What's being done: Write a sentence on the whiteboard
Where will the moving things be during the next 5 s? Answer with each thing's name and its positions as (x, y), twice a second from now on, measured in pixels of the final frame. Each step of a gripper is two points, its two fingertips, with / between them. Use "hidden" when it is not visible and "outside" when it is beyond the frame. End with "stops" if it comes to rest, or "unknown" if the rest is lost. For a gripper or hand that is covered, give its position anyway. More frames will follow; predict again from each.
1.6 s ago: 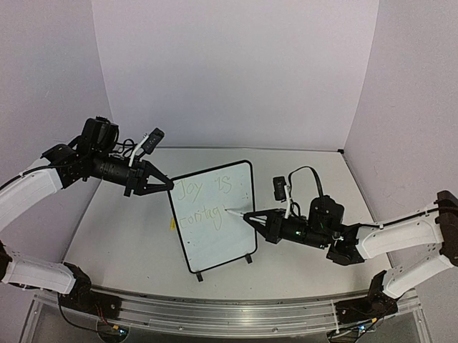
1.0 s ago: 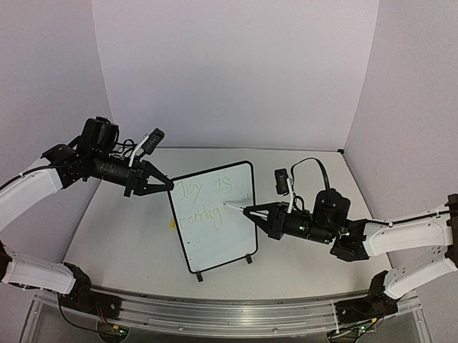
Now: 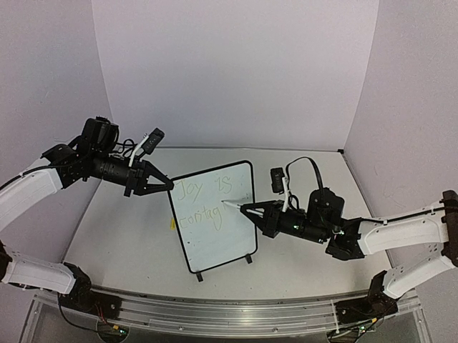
white marker pen: (243, 208) (247, 211) (252, 215) (255, 217) (254, 213) (251, 210) (250, 216) (253, 214) (256, 209) (255, 207) (256, 211)
right gripper: (240, 210)/(242, 206) (245, 213)/(247, 209) (250, 217)/(251, 213) (253, 219)/(255, 214) (252, 215)/(254, 211) (249, 212)/(250, 208) (248, 218)/(250, 214) (250, 216)/(251, 212) (254, 211)/(255, 206) (253, 209)/(254, 205) (254, 213)/(255, 209)

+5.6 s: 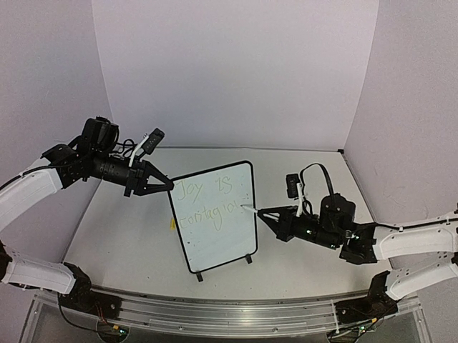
white marker pen: (260, 212) (262, 212) (264, 212) (268, 207) (267, 206) (265, 205) (267, 207) (270, 209) (266, 215) (274, 204) (278, 203)
right gripper: (258, 214)/(259, 210) (259, 214)/(261, 210) (261, 214)/(262, 210) (265, 209)/(267, 205) (265, 208)/(266, 203) (262, 207)/(263, 203) (264, 209)/(266, 205) (267, 211)/(268, 207) (263, 217)/(264, 213) (271, 206)/(273, 202) (275, 205)/(277, 201)

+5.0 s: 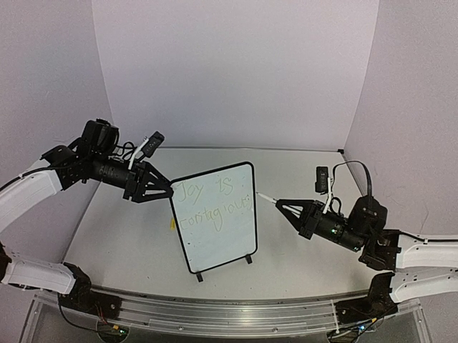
white marker pen: (278, 203) (281, 204) (283, 206) (283, 211) (286, 212) (287, 213) (287, 214) (287, 216) (286, 214) (280, 216) (271, 223)
yellow marker cap: (172, 224) (172, 224) (172, 224) (172, 224) (172, 224) (172, 224) (170, 225) (165, 226) (150, 191) (153, 168) (174, 184)
left gripper: (172, 194)/(171, 184) (160, 172)/(154, 166) (157, 175)/(148, 172) (170, 213)/(161, 213) (176, 222)/(166, 222) (175, 224)/(169, 223) (172, 225)/(167, 224) (167, 226)/(162, 225) (152, 191)/(148, 189) (154, 169)/(152, 166) (174, 184)/(173, 181)
right gripper: (276, 205)/(277, 201) (279, 206)/(280, 202) (280, 209)/(281, 204) (280, 213)/(282, 209) (284, 214)/(286, 209) (284, 215)/(286, 211) (284, 216)/(286, 211) (284, 218)/(286, 213) (283, 216)/(285, 212) (276, 218)/(278, 213) (269, 226)/(269, 221)

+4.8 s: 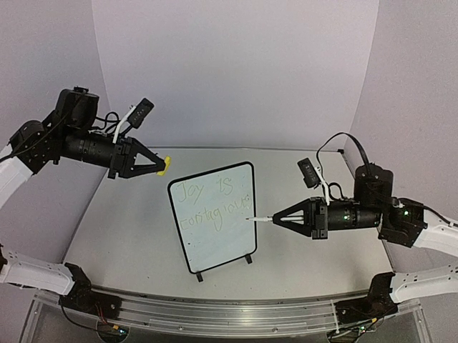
white marker pen: (276, 219) (267, 229) (258, 239) (252, 246) (250, 247) (250, 248) (249, 249) (248, 250) (247, 251) (246, 252) (243, 253)
yellow marker cap: (165, 166) (184, 204) (204, 242) (215, 263) (215, 264) (215, 262) (214, 261) (214, 263) stops
left gripper: (165, 166)/(163, 164) (185, 205)/(184, 202) (204, 244)/(204, 240) (214, 265)/(215, 261) (215, 265)/(216, 261) (214, 264)/(215, 260) (213, 264)/(214, 259) (212, 265)/(214, 261) stops
right gripper: (273, 221)/(273, 217) (264, 231)/(264, 227) (256, 241)/(255, 237) (251, 248)/(250, 243) (250, 249)/(249, 244) (249, 249)/(249, 245) (249, 251)/(248, 246) (247, 252)/(247, 248) (246, 253)/(246, 249) (246, 254)/(245, 249) (243, 255)/(242, 251)

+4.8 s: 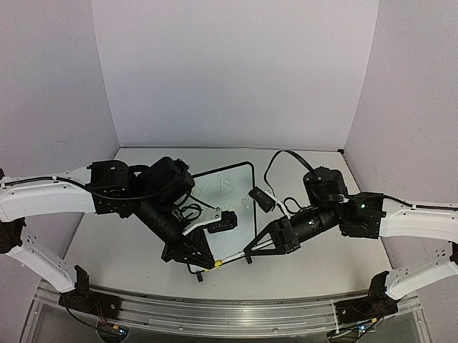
white marker pen: (245, 252) (240, 254) (235, 257) (232, 259) (230, 261) (238, 257) (248, 252) (284, 204) (308, 188) (319, 184) (305, 199)
yellow marker cap: (213, 265) (213, 266) (211, 267) (210, 269) (209, 271) (217, 265) (226, 259) (263, 205) (295, 188) (313, 180) (302, 190)
left gripper: (213, 267)/(214, 263) (213, 268)/(214, 264) (211, 269)/(213, 265) (211, 271)/(212, 266) (210, 273)/(211, 268) (218, 263)/(219, 251) (227, 251)/(227, 232) (233, 201)/(226, 172) (176, 168)/(164, 155) (133, 150)/(118, 149) (124, 161)/(111, 163)
right gripper: (245, 254)/(244, 249) (240, 257)/(238, 252) (235, 258)/(233, 254) (231, 261)/(230, 256) (228, 263)/(226, 259) (236, 258)/(235, 254) (246, 253)/(246, 249) (281, 207)/(281, 202) (303, 190)/(305, 186) (317, 181)/(322, 177) (314, 186)/(323, 181)

